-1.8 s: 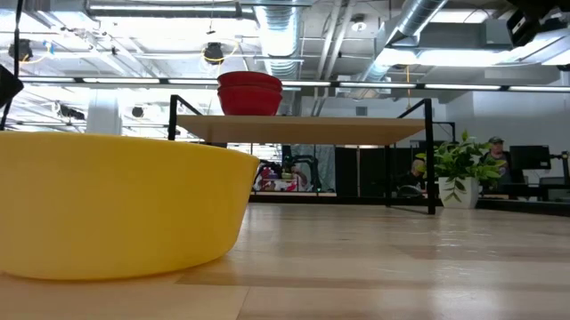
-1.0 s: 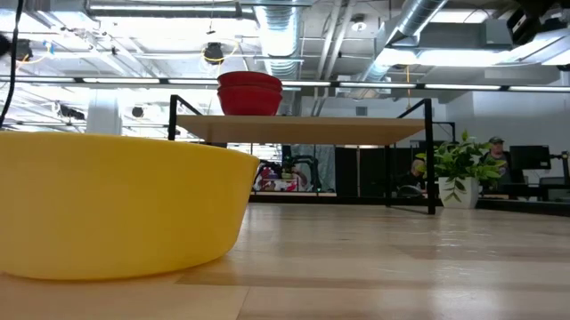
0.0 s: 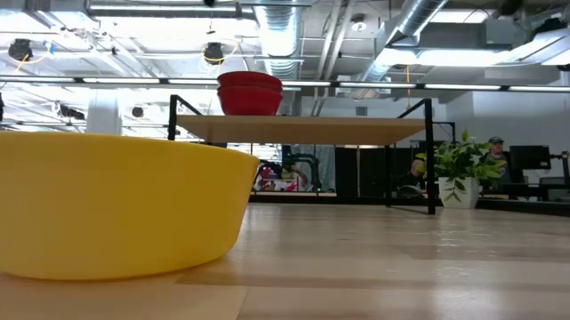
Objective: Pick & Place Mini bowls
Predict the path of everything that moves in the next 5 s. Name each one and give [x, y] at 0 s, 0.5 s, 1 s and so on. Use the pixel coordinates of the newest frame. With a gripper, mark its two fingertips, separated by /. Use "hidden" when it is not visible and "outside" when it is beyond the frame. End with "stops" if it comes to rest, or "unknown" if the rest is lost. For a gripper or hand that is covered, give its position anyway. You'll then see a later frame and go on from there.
yellow mini bowl: hidden hidden hidden [335, 2] [339, 1] [343, 0] [346, 0] hidden [347, 0] [341, 2] [344, 40]
robot's right gripper: outside outside outside outside outside outside outside outside outside outside [352, 46]/[352, 46]

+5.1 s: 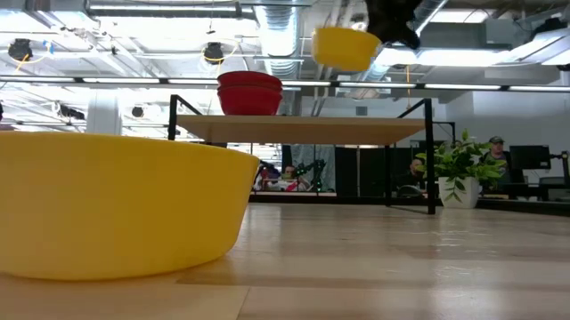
yellow mini bowl: [345, 49] [354, 61] [349, 81] [344, 100] [342, 108] stops
robot's left gripper: outside outside outside outside outside outside outside outside [107, 75]/[111, 57] [90, 105]/[100, 93] [44, 150]/[62, 144]
robot's right gripper: [360, 56]/[360, 56] [368, 72]/[368, 72] [357, 105]/[357, 105] [355, 108]/[355, 108] [353, 111]/[353, 111] [353, 110]/[355, 111] [363, 105]/[367, 108] [393, 46]/[395, 50] outside [432, 2]/[431, 10] outside/[447, 3]

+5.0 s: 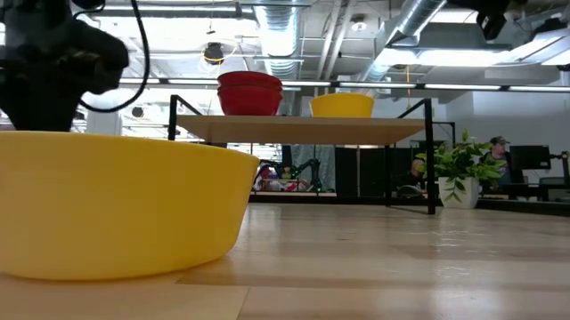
yellow mini bowl: hidden hidden hidden hidden [177, 84] [239, 1] hidden [313, 0] [310, 2] [313, 2] [319, 0]
robot's left gripper: [44, 150]/[62, 144] [68, 169]/[89, 161] [77, 182]/[83, 180] [75, 173]/[75, 173] [145, 104]/[145, 104] [219, 3]/[219, 3] outside outside outside outside outside
robot's right gripper: outside/[447, 3] outside/[445, 2] outside/[445, 2] outside/[445, 2] outside outside/[418, 2] outside outside outside outside outside

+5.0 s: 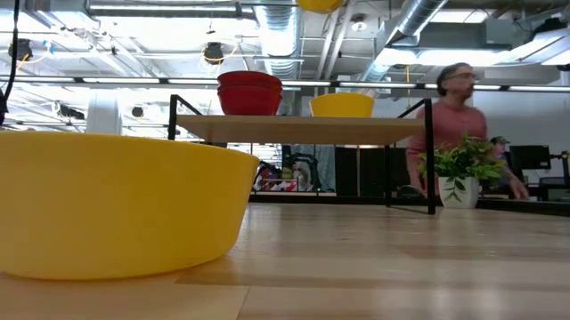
yellow mini bowl: [319, 0] [327, 0] [330, 0] [329, 1] [339, 8] [339, 37] [339, 65] [342, 82] stops
robot's right gripper: outside outside outside outside [357, 1]/[357, 1] [348, 31]/[348, 31] [350, 76]/[350, 76] [355, 94]/[355, 94] stops

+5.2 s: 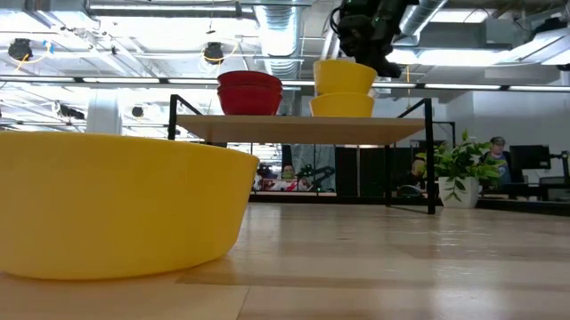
yellow mini bowl: [345, 78] [347, 84] [337, 86] [339, 88] [339, 89] [339, 94] [340, 106] stops
robot's right gripper: [358, 89]/[358, 89] [360, 95]/[360, 95] [353, 92]/[353, 92] [351, 97]/[351, 97] [351, 96]/[351, 96] [350, 95]/[351, 96] [354, 94]/[356, 96] [358, 66]/[359, 66] [342, 94]/[342, 94] [342, 98]/[342, 98] [344, 98]/[344, 98]

